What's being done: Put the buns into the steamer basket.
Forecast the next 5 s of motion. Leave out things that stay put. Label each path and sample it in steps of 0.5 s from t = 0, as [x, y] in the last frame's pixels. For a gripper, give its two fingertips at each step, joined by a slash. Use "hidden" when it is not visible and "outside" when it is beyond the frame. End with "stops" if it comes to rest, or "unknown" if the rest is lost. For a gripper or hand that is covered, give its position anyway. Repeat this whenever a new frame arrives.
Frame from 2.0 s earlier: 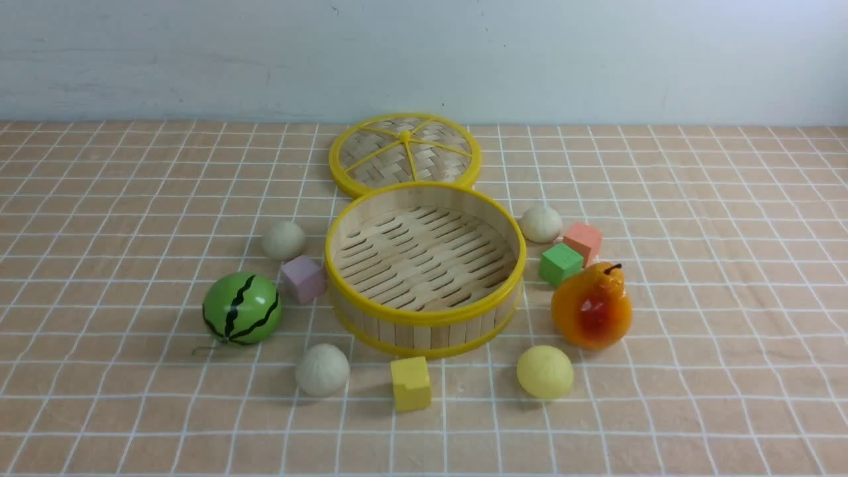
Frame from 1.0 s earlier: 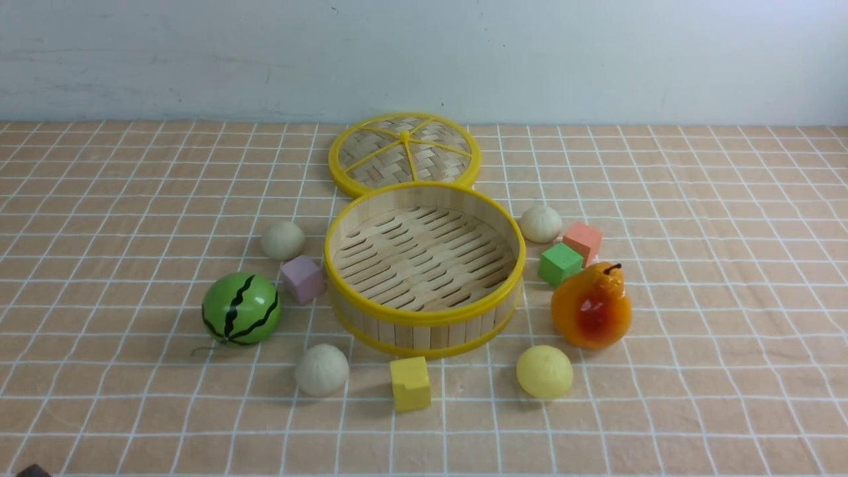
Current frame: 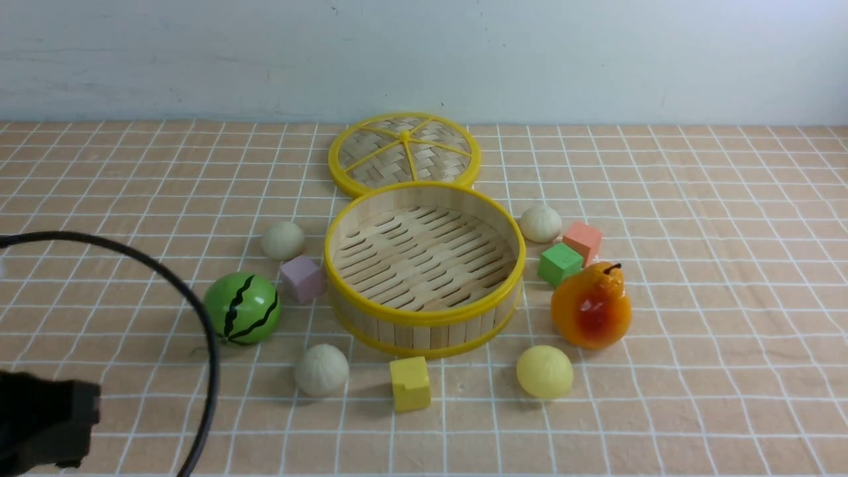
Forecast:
white bun: [322, 370] [322, 370] [322, 370] [321, 370] [322, 361] [370, 327] [418, 299] stops
robot's left gripper: [80, 435]/[81, 435] [309, 400]/[309, 400] [320, 347]/[350, 356] [326, 334]/[350, 343] [335, 357]/[338, 358] [420, 237]/[420, 237] [413, 264]/[449, 272] [279, 219]/[299, 221] [282, 209]/[310, 212] [282, 218]/[310, 222] [290, 219]/[290, 219]

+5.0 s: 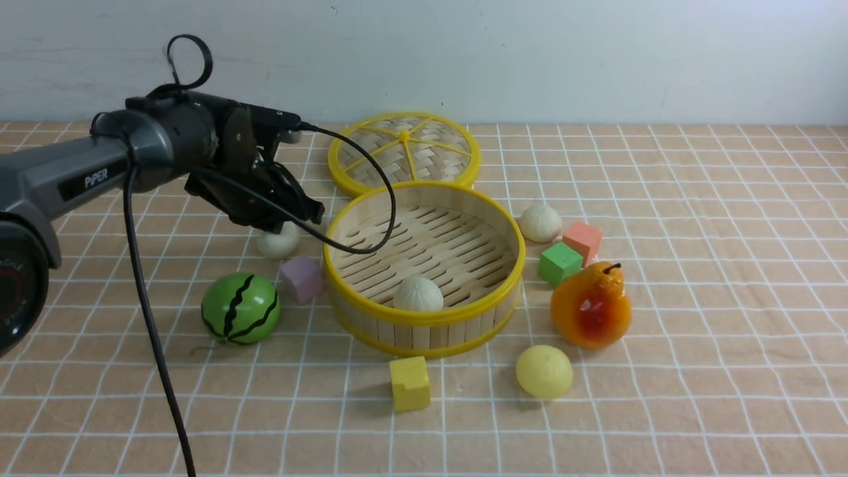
white bun: [278, 238] [351, 214] [368, 232] [371, 242] stops
robot's left gripper: [290, 219]/[290, 219] [350, 172]/[350, 172] [375, 215]/[397, 221] [318, 119]/[350, 119] [125, 241]/[125, 241] [11, 420]/[11, 420] outside outside stops
robot's right gripper: outside outside outside outside outside outside outside [725, 367]/[727, 367] [542, 373]/[570, 360] [535, 354]/[560, 344] [525, 358]/[542, 352]

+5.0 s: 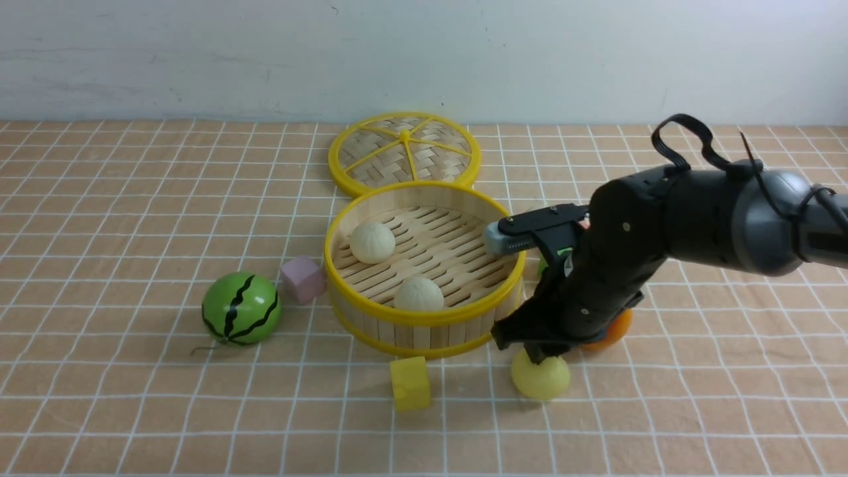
yellow bun: [541, 374] [546, 337] [479, 274] [469, 267] stops
white bun: hidden [541, 223] [541, 223] [541, 223] [541, 223] [541, 223] [541, 222] [532, 202] [506, 155] [454, 222] [451, 230]
robot's right gripper: [525, 358]/[542, 352] [539, 321]/[540, 321] [460, 227]/[461, 226] [456, 266]/[469, 261] [518, 193]/[553, 184] [537, 194]/[563, 193] [529, 209]/[551, 207] [542, 209]/[544, 209] [499, 138]/[500, 138] [438, 214]/[454, 210] [541, 127]/[549, 125]

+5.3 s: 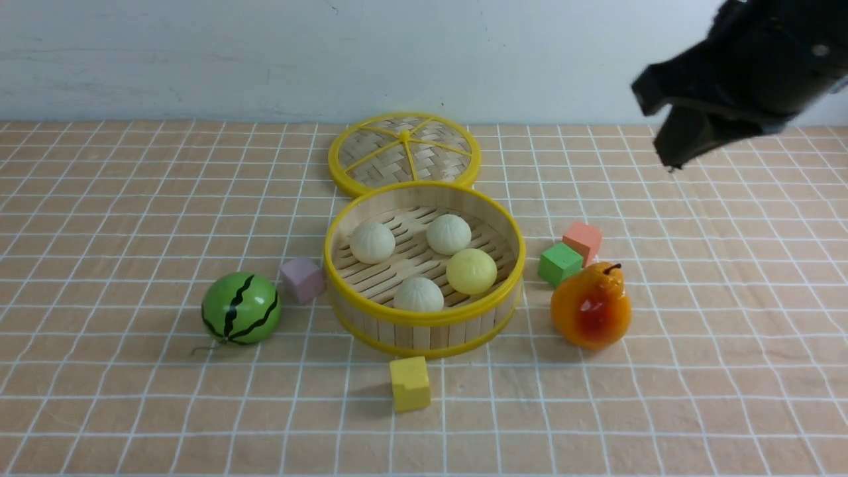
robot's left gripper: outside outside outside outside outside outside [31, 462]/[49, 463] outside stops
robot's right gripper: [658, 150]/[659, 150] [754, 162]/[755, 161] [808, 229]/[810, 229] outside outside outside outside stops

